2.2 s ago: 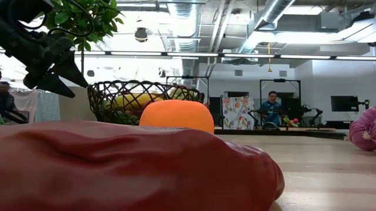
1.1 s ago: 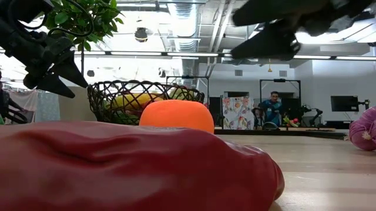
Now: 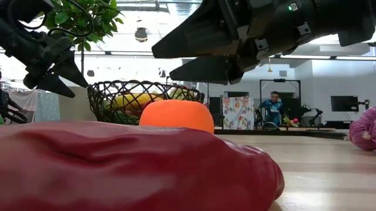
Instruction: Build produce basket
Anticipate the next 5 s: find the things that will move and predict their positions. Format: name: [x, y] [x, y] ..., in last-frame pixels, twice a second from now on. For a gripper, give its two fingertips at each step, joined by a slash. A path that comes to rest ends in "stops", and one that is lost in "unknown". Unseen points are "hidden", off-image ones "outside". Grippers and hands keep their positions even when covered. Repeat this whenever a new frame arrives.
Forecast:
orange: [177, 128] [177, 128] [177, 128] [177, 128] [177, 128] [177, 128] [178, 128] [172, 119] [155, 96] [138, 73] [132, 58]
robot's right gripper: [155, 51]/[172, 77] [155, 51]/[172, 76] [154, 54]/[172, 78] [156, 59]/[173, 82] [160, 72]/[176, 89] [155, 86]/[172, 100] [163, 104]/[179, 113] [167, 109]/[181, 117] [170, 112]/[182, 119] [140, 77]/[158, 90] outside/[143, 17]

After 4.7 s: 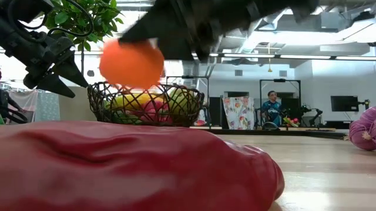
orange: [132, 63] [133, 55] [133, 52] [129, 76] [122, 91] stops
long red pepper: [123, 170] [123, 170] [123, 170] [123, 170] [123, 170] [123, 170] [123, 170] [122, 168] [159, 156] [154, 107] [156, 46]
robot's right gripper: [124, 47]/[143, 64] [128, 0]/[144, 16] [124, 40]/[140, 48] [124, 64]/[142, 72] [132, 23]/[148, 41] outside outside/[53, 42] [37, 165]/[131, 161] [117, 174]/[144, 164] [121, 121]/[130, 124] [135, 30]/[141, 36]

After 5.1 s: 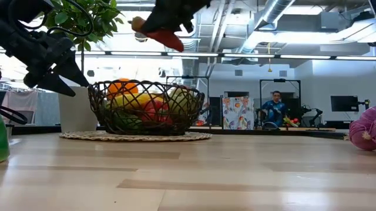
long red pepper: [157, 34] [157, 58] [157, 82] [157, 101] stops
green papaya half: [2, 141] [2, 141] [2, 141] [2, 141] [2, 141] [2, 141] [8, 139] [18, 136] [34, 130] [52, 89] [92, 19]
robot's right gripper: [142, 32]/[147, 36] [142, 70]/[147, 73] [132, 53]/[141, 64] outside outside outside outside [2, 144]/[23, 136] [7, 131]/[12, 130] outside outside

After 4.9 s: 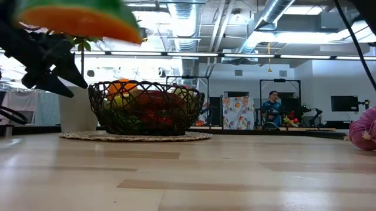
orange: [122, 91] [122, 91] [122, 91] [122, 91] [121, 94] [120, 98] stops
green papaya half: [78, 16] [151, 29] [142, 47] [134, 65] [134, 83] [130, 87] stops
robot's right gripper: outside [139, 14]/[139, 14] [136, 55]/[136, 55] [126, 52]/[126, 52] [136, 73]/[136, 73] [166, 66]/[167, 66] [258, 12]/[259, 22] outside outside outside outside

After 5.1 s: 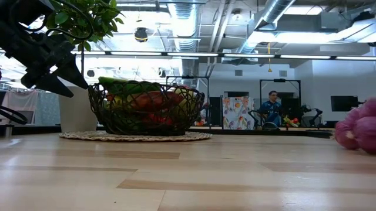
bunch of red grapes: hidden hidden [283, 47] [153, 27] [134, 51] [122, 73] [114, 91] stops
string of red onions: [364, 128] [361, 127] [361, 127] [361, 127] [361, 127] [361, 127] [361, 127] [361, 127] [361, 127] [360, 126] [352, 121]
robot's right gripper: outside outside [280, 46]/[280, 48] [143, 19]/[146, 22] [129, 50]/[132, 52] [114, 64]/[125, 71] [126, 60]/[141, 67] [227, 22]/[237, 29] [374, 20]/outside outside outside

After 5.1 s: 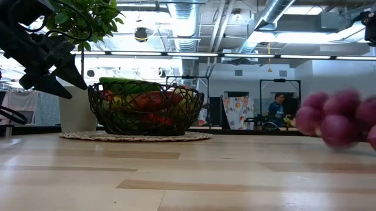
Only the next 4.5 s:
string of red onions: [350, 119] [343, 124] [343, 124] [340, 125] [330, 127] [312, 126] [297, 124] [297, 125] [298, 125] [300, 126]
robot's right gripper: outside [333, 66]/[333, 67] [345, 71]/[354, 73] outside outside [344, 64]/[344, 64] outside [290, 50]/[294, 58] [273, 99]/[279, 106] [283, 118]/[285, 126]

